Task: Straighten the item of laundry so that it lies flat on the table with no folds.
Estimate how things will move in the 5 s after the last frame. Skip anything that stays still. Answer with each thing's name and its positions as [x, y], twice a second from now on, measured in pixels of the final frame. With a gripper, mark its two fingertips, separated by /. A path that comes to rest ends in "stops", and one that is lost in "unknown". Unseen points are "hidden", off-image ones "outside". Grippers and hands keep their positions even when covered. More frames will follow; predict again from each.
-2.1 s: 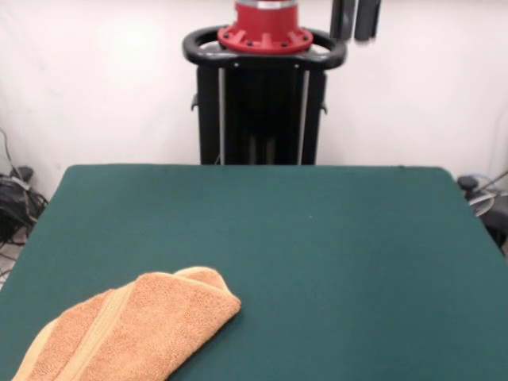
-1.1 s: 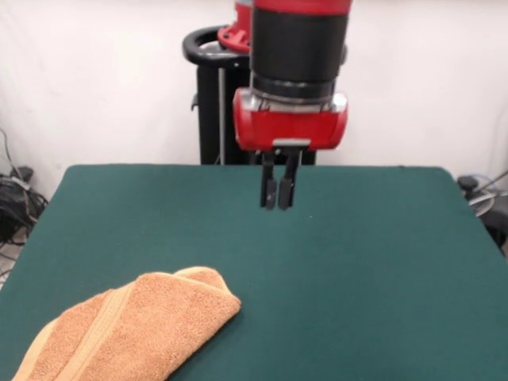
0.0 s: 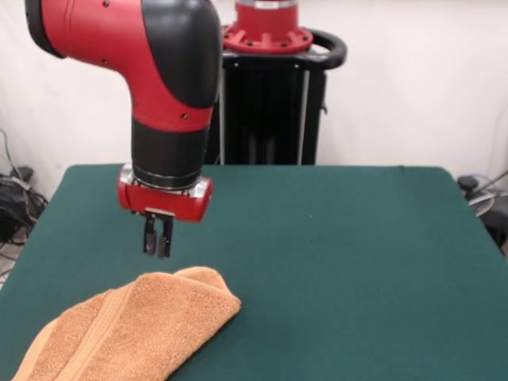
gripper: [164, 256]/[164, 256] [180, 235]/[180, 235] [216, 225]/[216, 225] [220, 225]/[220, 225] [213, 240]/[213, 240] [210, 265]/[210, 265] [219, 274]/[219, 274] [226, 272]/[226, 272] [231, 262]/[231, 262] [226, 270]/[226, 270] [226, 272]/[211, 268]

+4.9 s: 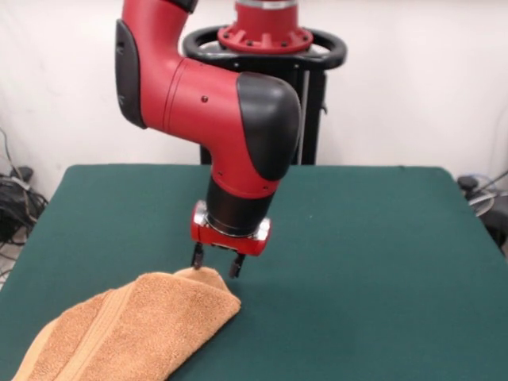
gripper: [227, 273]/[202, 267] [219, 272]/[194, 266] [221, 273]/[196, 268] [220, 276]/[195, 271] [220, 276]/[195, 271] [212, 276]/[211, 276] [211, 276]/[211, 276] [217, 275]/[193, 270] [225, 267]/[200, 262] [243, 255]/[219, 250] [244, 255]/[220, 251]

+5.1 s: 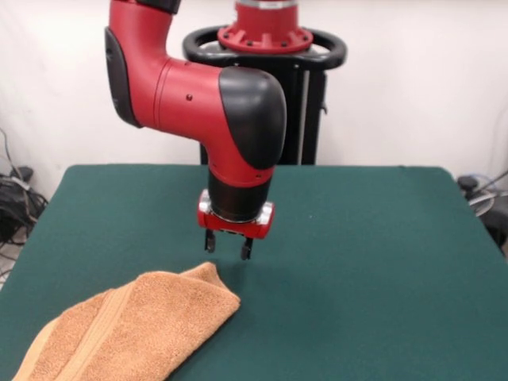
gripper: [243, 255]/[219, 251] [245, 254]/[221, 250] [250, 256]/[226, 253] [258, 267]/[234, 263] [260, 266]/[236, 263] [252, 264]/[228, 260] [232, 266]/[208, 262] [224, 270]/[200, 266] [223, 271]/[199, 266] [218, 271]/[213, 270] [215, 271]/[215, 271]

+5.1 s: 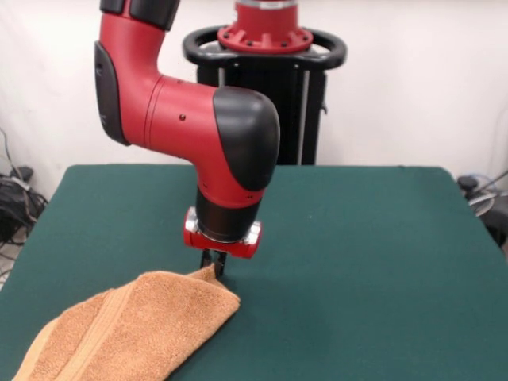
orange towel: [129, 333] [129, 333] [133, 329] [166, 307] [222, 252] [248, 171] [238, 123] [224, 97] [209, 77] [219, 99] [279, 268]
gripper: [215, 271]/[215, 271] [216, 270]/[216, 270] [217, 252]/[217, 252] [249, 215]/[249, 215] [293, 136]/[293, 136] [291, 38]/[291, 38] outside outside outside outside [223, 21]/[223, 21]

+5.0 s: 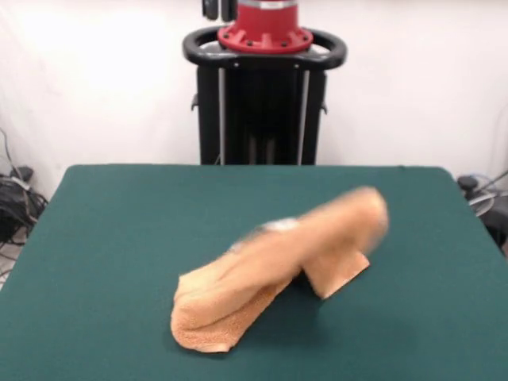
orange towel: [279, 268] [286, 294] stops
gripper: [227, 8]/[227, 8] [208, 42]/[208, 42] [167, 84]/[167, 84] [159, 142]/[159, 142] [166, 159]/[166, 159] [170, 182]/[170, 182] [198, 207]/[198, 207] [201, 238]/[201, 238] [208, 264]/[208, 264] [216, 274]/[216, 274] [174, 294]/[174, 294]

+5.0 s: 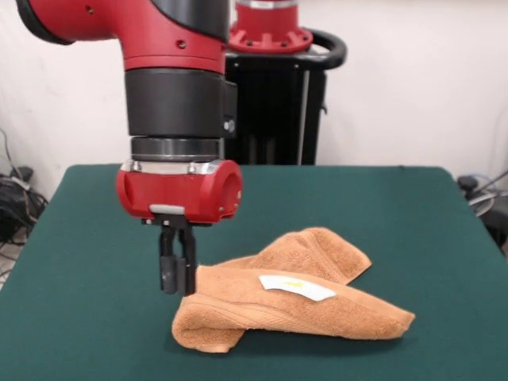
gripper: [179, 293]/[179, 293] [207, 291]/[207, 291] [264, 286]/[264, 286] [357, 255]/[357, 255] [406, 223]/[406, 223] [362, 238]/[362, 238] [339, 271]/[339, 271] [300, 283]/[300, 283] [256, 236]/[256, 236] [246, 204]/[246, 204] [253, 193]/[253, 193]

